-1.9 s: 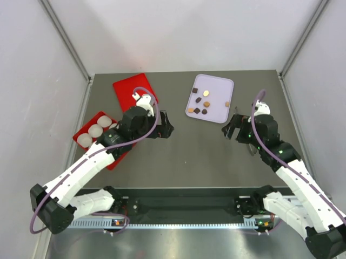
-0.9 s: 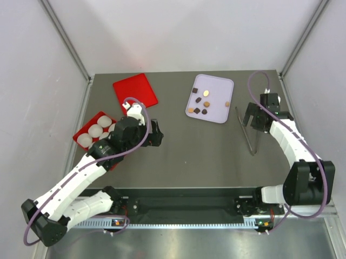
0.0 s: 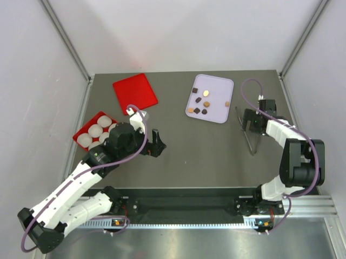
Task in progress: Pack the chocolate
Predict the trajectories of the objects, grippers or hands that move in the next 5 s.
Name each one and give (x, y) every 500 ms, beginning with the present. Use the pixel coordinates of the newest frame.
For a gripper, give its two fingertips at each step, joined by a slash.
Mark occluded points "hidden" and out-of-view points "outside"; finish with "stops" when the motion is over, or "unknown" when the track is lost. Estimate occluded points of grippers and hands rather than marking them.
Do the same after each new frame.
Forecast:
metal tongs: (250, 130) (250, 130) (250, 129) (252, 129) (252, 122) (241, 111) (233, 106) (232, 108) (231, 109) (229, 109) (212, 104)
robot's left gripper: (149, 141)/(165, 145) (149, 141)/(166, 146) (150, 141)/(166, 146) (149, 141)/(165, 146) (147, 141)/(164, 146) (145, 141)/(162, 144) (147, 142)/(163, 146) (148, 142)/(164, 147) (148, 142)/(164, 147) (147, 142)/(163, 146) (138, 137)/(155, 141)
robot's right gripper: (244, 129)/(262, 133) (244, 131)/(261, 133) (243, 132)/(260, 134) (246, 132)/(259, 134) (247, 126)/(259, 127) (239, 113)/(250, 113) (231, 110)/(239, 109) (230, 111)/(237, 111) (229, 113)/(235, 112) (229, 113)/(233, 113) (213, 107)/(216, 106)

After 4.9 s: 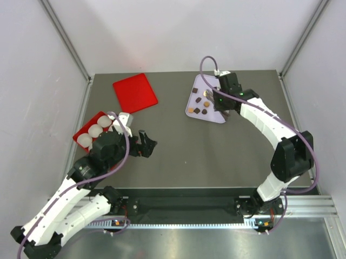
metal tongs: (217, 104) (166, 109) (131, 113) (120, 122) (120, 123) (119, 123) (119, 125) (125, 122) (153, 113) (205, 105) (215, 112)
small caramel chocolate: hidden hidden hidden hidden hidden (105, 114) (106, 117) (107, 119) (108, 121) hidden (108, 121)
robot's left gripper: (138, 138)/(156, 142) (131, 131)/(149, 135) (126, 126)/(144, 130) (119, 127)/(138, 130) (116, 128)/(135, 132) (116, 128)/(135, 132) (115, 128)/(134, 131) (115, 127)/(134, 130) (118, 127)/(136, 130) (136, 137)/(154, 139) (136, 136)/(154, 138)
robot's right gripper: (215, 107)/(219, 107) (164, 111)/(167, 110) (130, 117)/(133, 115) (120, 126)/(123, 124) (121, 127)/(124, 125) (120, 128)/(124, 125) (120, 131)/(124, 128) (123, 131)/(127, 128) (144, 117)/(148, 114) (206, 109)/(211, 108) (215, 115)/(221, 114)

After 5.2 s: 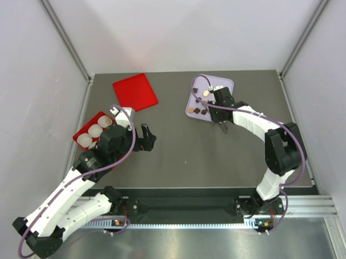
metal tongs: (215, 115) (215, 117) (214, 116) (198, 110) (159, 112) (122, 125) (113, 135) (112, 139) (112, 139) (113, 138) (114, 135)
round caramel chocolate: (206, 104) (204, 102) (204, 101) (187, 95) (171, 90) hidden hidden hidden hidden hidden hidden
robot's left gripper: (136, 135)/(155, 137) (137, 135)/(155, 136) (136, 133)/(155, 134) (131, 120)/(150, 122) (121, 117)/(140, 119) (116, 119)/(134, 121) (113, 119)/(131, 122) (112, 119)/(131, 122) (111, 119)/(129, 122) stops
robot's right gripper: (214, 119)/(219, 118) (212, 119)/(218, 118) (212, 119)/(217, 118) (209, 110)/(213, 109) (154, 112)/(158, 111) (119, 130)/(122, 127) (111, 140)/(114, 137) (111, 142)/(115, 139) (111, 142)/(116, 139) (112, 141)/(116, 137) (114, 139)/(119, 136)

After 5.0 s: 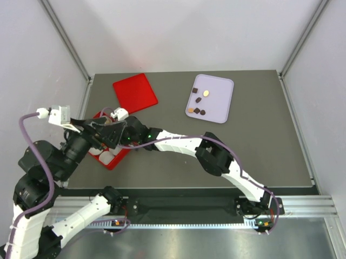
metal tongs: (115, 135) (141, 118) (188, 103) (205, 101) (207, 99) (207, 100) (209, 101) (210, 101) stops
robot's left gripper: (107, 117)/(125, 120) (109, 116)/(126, 118) (127, 121)/(144, 122) (136, 125)/(153, 125) (132, 124)/(150, 124) (130, 123)/(149, 124) (128, 122)/(147, 123) (128, 121)/(147, 122) (128, 121)/(147, 121) stops
robot's right gripper: (115, 139)/(119, 136) (132, 123)/(136, 120) (190, 104)/(195, 103) (204, 102)/(211, 101) (205, 100)/(213, 97) (204, 103)/(211, 100) (207, 103)/(213, 100) (208, 104)/(214, 101) (209, 103)/(214, 100) stops

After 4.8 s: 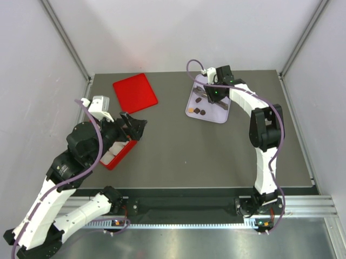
metal tongs: (210, 98) (212, 99) (206, 98) (151, 116) (113, 136) (108, 143) (111, 144) (118, 138) (126, 133) (149, 124) (179, 114)
dark square chocolate: (196, 90) (197, 90) (193, 87) (152, 96) hidden hidden hidden hidden hidden hidden hidden
robot's left gripper: (127, 119)/(146, 120) (126, 118)/(145, 118) (126, 109)/(145, 110) (107, 99)/(125, 100) (105, 100)/(121, 101) (103, 103)/(119, 105) (105, 104)/(122, 106) (101, 104)/(118, 106) (106, 103)/(125, 104) (123, 109)/(142, 109) (136, 121)/(155, 123)
robot's right gripper: (210, 101)/(214, 99) (212, 102)/(215, 100) (204, 100)/(207, 98) (144, 120)/(147, 117) (113, 139)/(116, 136) (107, 148)/(110, 145) (107, 151)/(111, 147) (104, 149)/(109, 145) (116, 142)/(120, 137) (181, 100)/(186, 98) (215, 108)/(222, 107)

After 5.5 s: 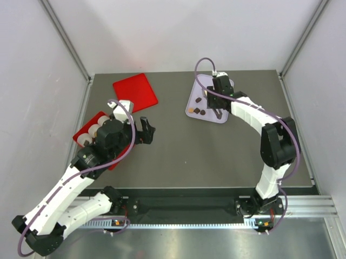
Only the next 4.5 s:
metal tongs: (212, 103) (210, 104) (211, 105) (211, 105) (213, 99) (179, 104) (131, 128) (115, 143) (113, 149) (113, 153)
oval white chocolate: (206, 93) hidden hidden hidden hidden hidden hidden hidden hidden (97, 148)
robot's left gripper: (134, 126)/(154, 128) (132, 126)/(152, 128) (131, 123)/(150, 125) (128, 119)/(148, 121) (127, 108)/(148, 110) (129, 109)/(148, 111) (112, 109)/(128, 110) stops
robot's right gripper: (210, 105)/(218, 104) (208, 106)/(216, 106) (209, 106)/(215, 105) (210, 105)/(215, 105) (212, 101)/(216, 101) (181, 106)/(185, 105) (129, 132)/(133, 130) (115, 147)/(118, 144) (114, 154)/(117, 151) (113, 158)/(118, 154)

